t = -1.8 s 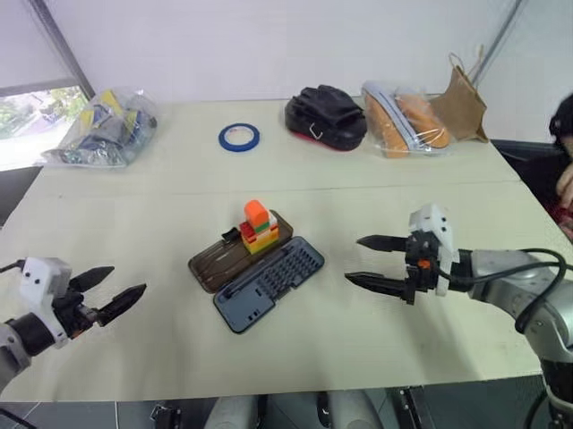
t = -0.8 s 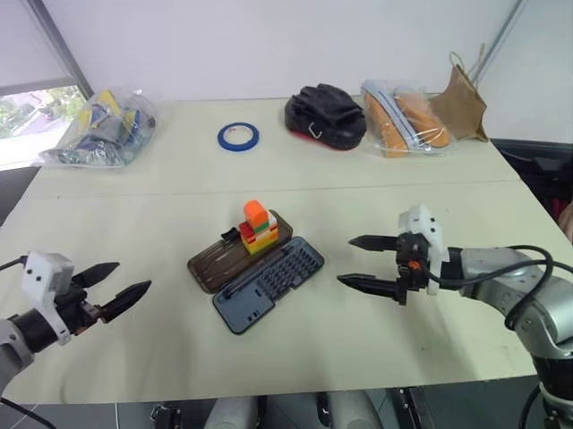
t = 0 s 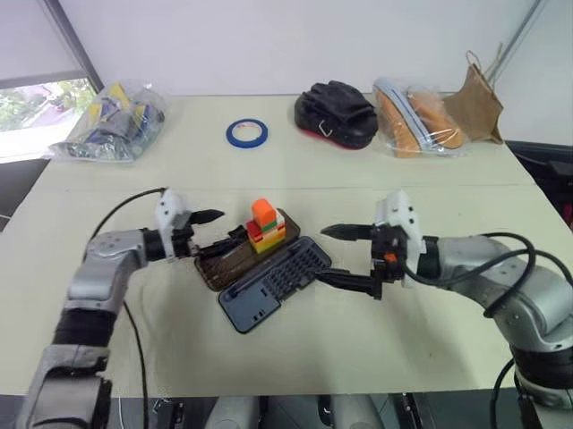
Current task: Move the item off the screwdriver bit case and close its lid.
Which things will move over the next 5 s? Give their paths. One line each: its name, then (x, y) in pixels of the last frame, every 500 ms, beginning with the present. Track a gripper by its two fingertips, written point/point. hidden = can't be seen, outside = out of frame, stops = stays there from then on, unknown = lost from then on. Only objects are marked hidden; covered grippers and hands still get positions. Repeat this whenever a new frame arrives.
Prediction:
colorful toy block stack: (265, 226) (265, 226) (268, 222) (209, 166) (188, 174) (179, 177) (178, 178) (177, 179) (179, 179) (185, 177) (191, 176)
screwdriver bit case with translucent lid: (261, 270) (261, 270) (261, 270) (261, 270) (261, 270) (261, 270) (259, 270) (257, 270) (263, 268) (280, 265) (297, 261)
left gripper: (225, 214)/(242, 240) (252, 216)/(268, 246) (262, 220)/(273, 235) (207, 169)/(219, 178) (189, 178)/(206, 187) (169, 189)/(197, 194) (182, 203)/(205, 218) (195, 218)/(213, 242) (219, 224)/(230, 248) (248, 222)/(249, 239) (278, 220)/(267, 229)
right gripper: (321, 231)/(311, 273) (329, 233)/(312, 272) (327, 232)/(310, 269) (319, 231)/(303, 269) (321, 233)/(304, 270) (321, 236)/(305, 274) (319, 242)/(307, 284) (317, 247)/(309, 293) (322, 251)/(313, 298) (331, 252)/(322, 298) (340, 252)/(332, 298)

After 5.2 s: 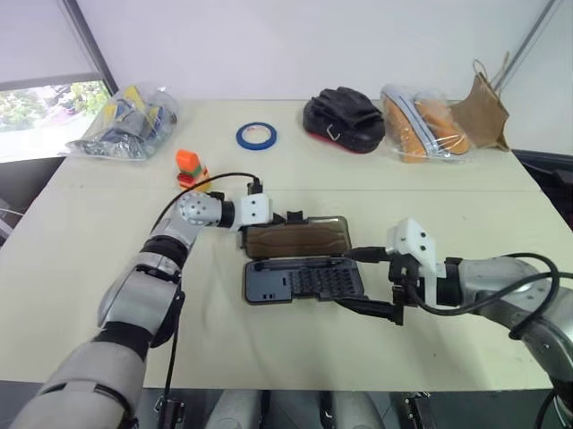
colorful toy block stack: (192, 175) (196, 174) (195, 174) (181, 178) (176, 181) (172, 185) (167, 190) (163, 194) (161, 194) (161, 194) (163, 189)
screwdriver bit case with translucent lid: (300, 260) (307, 259) (308, 262) (299, 261) (295, 261) (290, 264) (285, 267) (278, 266) (273, 263) (268, 262) (264, 264)
left gripper: (286, 220)/(273, 227) (295, 213)/(284, 228) (295, 186)/(293, 220) (266, 148)/(278, 179) (250, 251)/(250, 254) (254, 270)/(254, 274) (259, 290)/(259, 294) (260, 292)/(260, 296) (261, 289)/(261, 292) (261, 274)/(261, 278) (245, 219)/(246, 223)
right gripper: (342, 254)/(333, 299) (341, 256)/(330, 299) (337, 256)/(327, 300) (334, 246)/(324, 287) (337, 200)/(318, 228) (328, 214)/(319, 231) (319, 227)/(319, 234) (309, 226)/(312, 231) (301, 218)/(304, 222) (297, 213)/(299, 216) (295, 214)/(297, 217)

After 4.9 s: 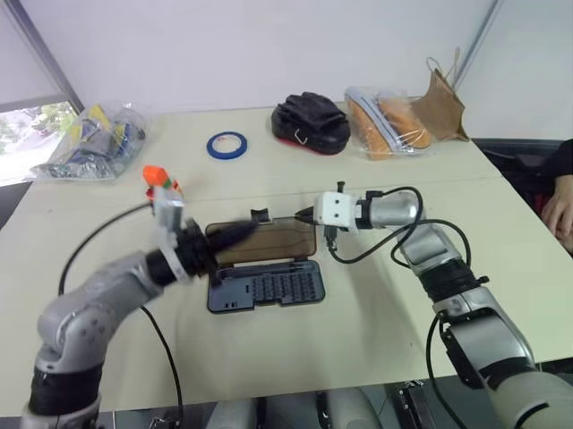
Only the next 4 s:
colorful toy block stack: (163, 189) (164, 187) (164, 187) (168, 184) (172, 182) stops
screwdriver bit case with translucent lid: (264, 265) (264, 263) (264, 263) (268, 271) (272, 279) stops
left gripper: (257, 223)/(258, 226) (197, 206)/(199, 209) (222, 238)/(223, 241) (228, 226)/(229, 229) (234, 214)/(235, 217) (245, 220)/(245, 223) (262, 232)/(261, 236) (279, 245)/(277, 249) (286, 252)/(284, 255)
right gripper: (295, 214)/(296, 217) (295, 214)/(297, 217) (297, 201)/(295, 229) (292, 231)/(290, 252) (286, 260)/(285, 276) (279, 290)/(280, 293) (274, 294)/(275, 298) (270, 299)/(270, 303) (266, 302)/(266, 307)

